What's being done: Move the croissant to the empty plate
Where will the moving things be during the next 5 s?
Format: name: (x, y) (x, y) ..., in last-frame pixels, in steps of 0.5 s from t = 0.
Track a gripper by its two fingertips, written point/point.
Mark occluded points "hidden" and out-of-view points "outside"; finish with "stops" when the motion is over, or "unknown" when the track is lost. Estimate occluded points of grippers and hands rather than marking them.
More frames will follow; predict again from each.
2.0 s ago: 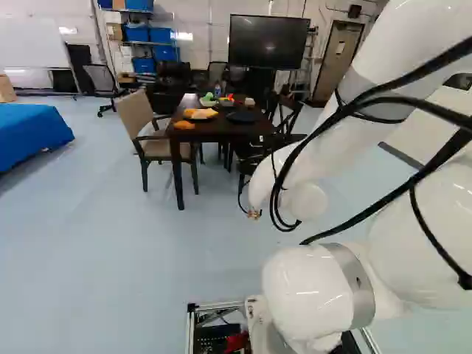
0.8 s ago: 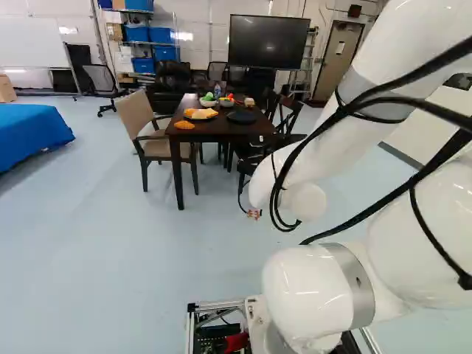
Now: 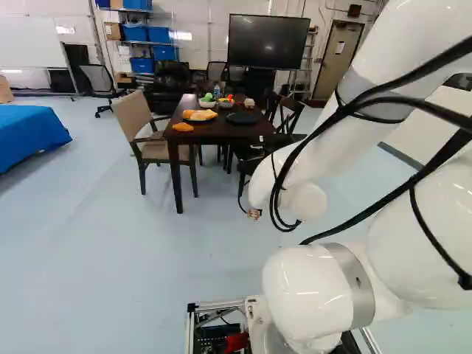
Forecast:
golden croissant: (183, 128) (181, 131) (180, 135) (186, 140) (193, 147) (195, 157) (194, 169) (193, 176) stops

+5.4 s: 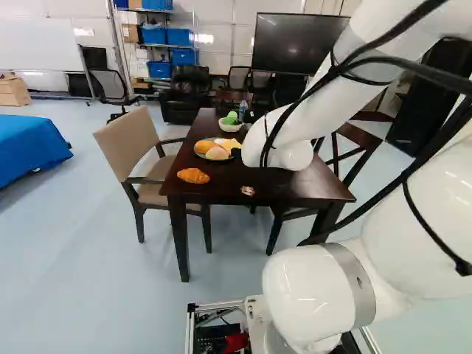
robot's right gripper: (238, 153)/(268, 153) (234, 150)/(264, 150) (229, 148)/(260, 149) (224, 150)/(254, 151) (221, 152)/(252, 153) (215, 148)/(247, 147) (205, 140)/(237, 134) (200, 138)/(227, 124) (199, 143)/(220, 123) (201, 152)/(214, 128) (205, 159)/(208, 134)

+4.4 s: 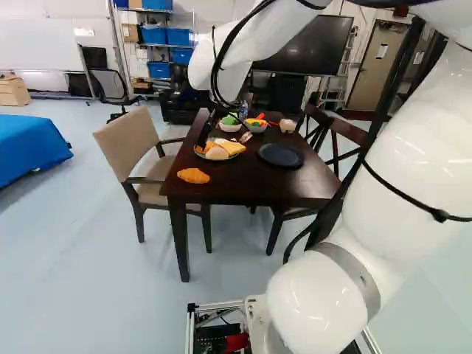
robot's right gripper: (201, 150)/(215, 127) (204, 159)/(209, 134) (204, 159)/(205, 134) (204, 162)/(204, 138) (199, 169)/(200, 146) (193, 176)/(197, 155) (193, 182)/(197, 162) (193, 183)/(197, 162) (193, 186)/(197, 167) stops

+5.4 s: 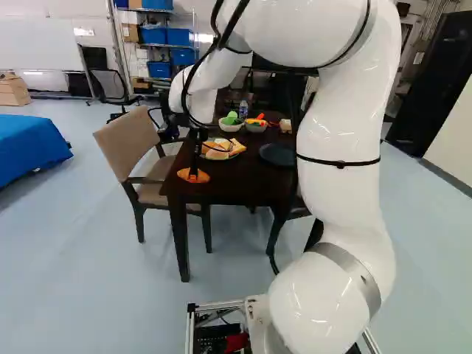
golden croissant: (193, 176) (193, 176) (193, 176) (196, 169) (206, 161) (219, 152) (231, 147) (241, 144) (250, 142) (260, 140) (269, 139)
robot's right gripper: (193, 183)/(195, 171) (193, 183)/(195, 171) (193, 183)/(195, 172) (194, 177)/(196, 166) (205, 168)/(207, 158) (217, 158)/(220, 149) (228, 153)/(232, 144) (238, 150)/(243, 142) (247, 146)/(252, 139) (257, 144)/(262, 138) (266, 143)/(272, 137)

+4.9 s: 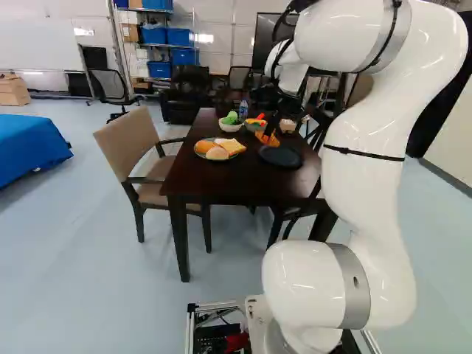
golden croissant: (267, 139) (277, 138) (283, 142) (290, 147) (289, 150) stops
robot's right gripper: (264, 143)/(270, 137) (273, 142)/(279, 136) (282, 144)/(288, 138) (286, 149)/(292, 144) (284, 149)/(296, 140) (285, 146)/(297, 137) (286, 141)/(297, 132) (288, 135)/(300, 127) (290, 129)/(302, 121) stops

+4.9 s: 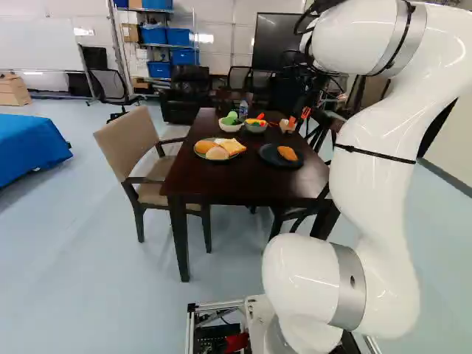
robot's right gripper: (290, 127)/(302, 119) (287, 130)/(301, 120) (282, 133)/(299, 123) (275, 138)/(295, 127) (268, 143)/(291, 132) (259, 148)/(286, 140) (253, 153)/(281, 147) (248, 157)/(278, 153) (245, 160)/(276, 158) (244, 162)/(276, 161) (244, 162)/(275, 162)

